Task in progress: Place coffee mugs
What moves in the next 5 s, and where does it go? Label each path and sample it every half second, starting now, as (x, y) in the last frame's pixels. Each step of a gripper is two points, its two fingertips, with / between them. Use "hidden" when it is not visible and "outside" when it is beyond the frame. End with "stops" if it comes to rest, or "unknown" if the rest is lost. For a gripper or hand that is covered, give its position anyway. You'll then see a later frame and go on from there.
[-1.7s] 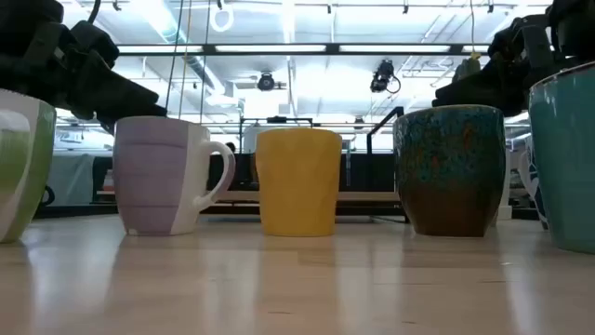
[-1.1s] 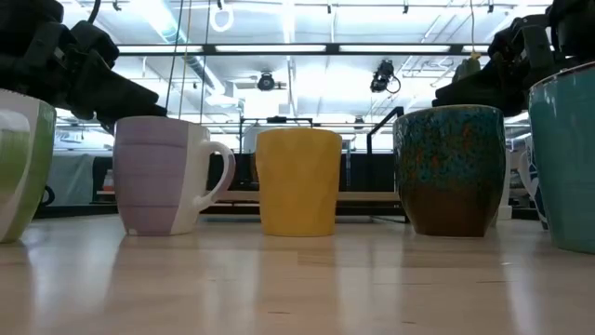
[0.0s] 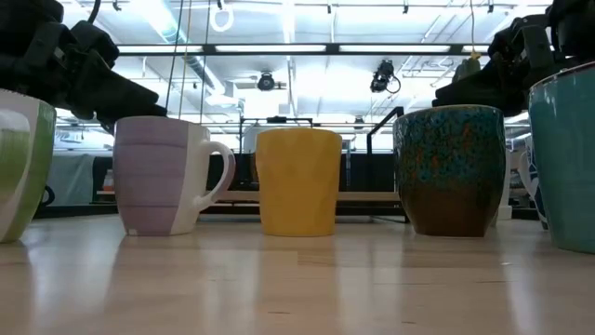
robot's left gripper: (166, 113)/(157, 100) (168, 103)/(161, 81) (172, 87)/(166, 66) (173, 65)/(164, 42) (150, 66)/(131, 46) (132, 71)/(115, 51) (110, 59)/(97, 27) (119, 50)/(100, 24) (129, 75)/(108, 60) (158, 105)/(135, 96) (153, 151)/(128, 150)
robot's right gripper: (432, 95)/(430, 105) (432, 95)/(430, 105) (433, 94)/(430, 104) (433, 83)/(430, 97) (420, 18)/(414, 32) (383, 18)/(377, 27) (368, 3)/(365, 8) (367, 9)/(362, 17) (365, 9)/(360, 17) (367, 19)/(362, 26) (366, 18)/(362, 25)

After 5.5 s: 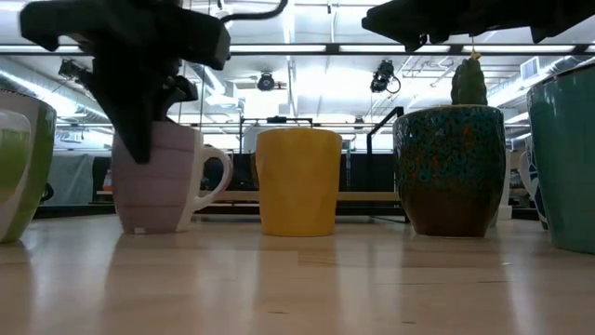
purple and white mug: (164, 177) (163, 164) (194, 124) (213, 142) (214, 150) (214, 158) (215, 163) stops
robot's left gripper: (147, 164)/(142, 164) (158, 145)/(157, 144) (194, 112)/(195, 111) (222, 135)/(223, 134) (223, 150)/(224, 149) (223, 153)/(225, 153) (220, 154)/(229, 152) (220, 141)/(230, 138) (217, 114)/(223, 113) (226, 107)/(230, 106) (228, 102)/(230, 101)

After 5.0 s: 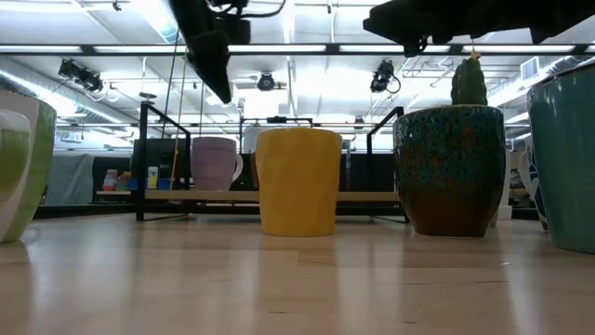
robot's left gripper: (228, 102)/(230, 101) (202, 106)/(202, 104) (200, 109)/(196, 106) (207, 121)/(198, 122) (212, 139)/(203, 142) (205, 146)/(199, 148) (205, 146)/(200, 148) (204, 147)/(201, 148) (207, 146)/(206, 147) (210, 146)/(210, 146) (216, 141)/(216, 140)

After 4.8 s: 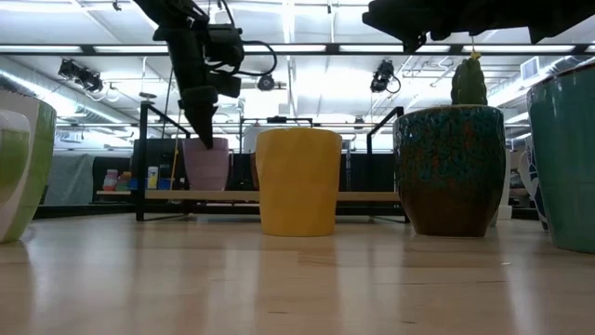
purple and white mug: (206, 164) (215, 153) (210, 159) (210, 163) stops
robot's left gripper: (211, 146)/(211, 146) (219, 135)/(220, 135) (215, 142)/(215, 142) (214, 147)/(214, 146) (212, 150)/(213, 149) (213, 147)/(213, 145) (213, 142)/(214, 140) (210, 142)/(210, 139) (225, 96)/(222, 90) (174, 20)/outside outside

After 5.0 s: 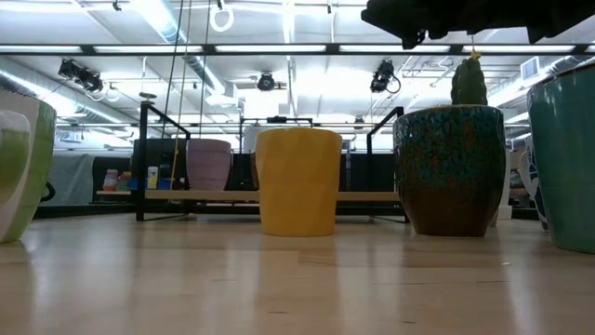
green and white mug: (6, 165) (6, 165) (6, 165) (6, 165) (6, 165) (6, 165) (6, 165) (6, 165) (7, 165) (10, 165) (24, 158)
robot's left gripper: outside (5, 8)/outside outside outside/(21, 17) outside outside outside outside/(4, 88) outside outside outside
robot's right gripper: (366, 9)/(361, 18) (375, 7)/(365, 16) (398, 7)/(380, 17) (409, 17)/(389, 26) (411, 17)/(390, 26) (412, 22)/(391, 30) (412, 19)/(391, 27) (413, 21)/(392, 29) (413, 19)/(392, 28) (413, 18)/(392, 27) (418, 9)/(395, 19)

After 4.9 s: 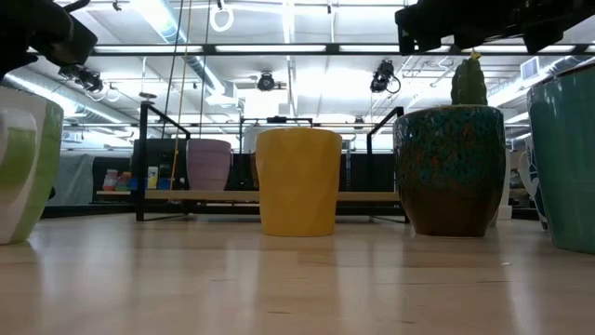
green and white mug: (12, 165) (74, 132) (136, 100) (180, 94) (186, 99) (210, 88) (204, 121) (198, 137) (189, 145) (187, 152) (186, 156)
robot's left gripper: outside outside (146, 81)/(146, 80) (197, 77)/(195, 77) (203, 80)/(202, 80) (219, 82)/(218, 81) (212, 108)/(212, 108) (207, 125)/(206, 124) (196, 138)/(195, 137) (196, 140)/(196, 139) (196, 146)/(195, 146)
robot's right gripper: (418, 9)/(395, 19) (418, 10)/(396, 20) (426, 30)/(403, 42) (430, 35)/(409, 44) (413, 45)/(397, 50) (393, 49)/(382, 53) (393, 35)/(382, 40) (396, 33)/(383, 38) (398, 30)/(385, 37) stops

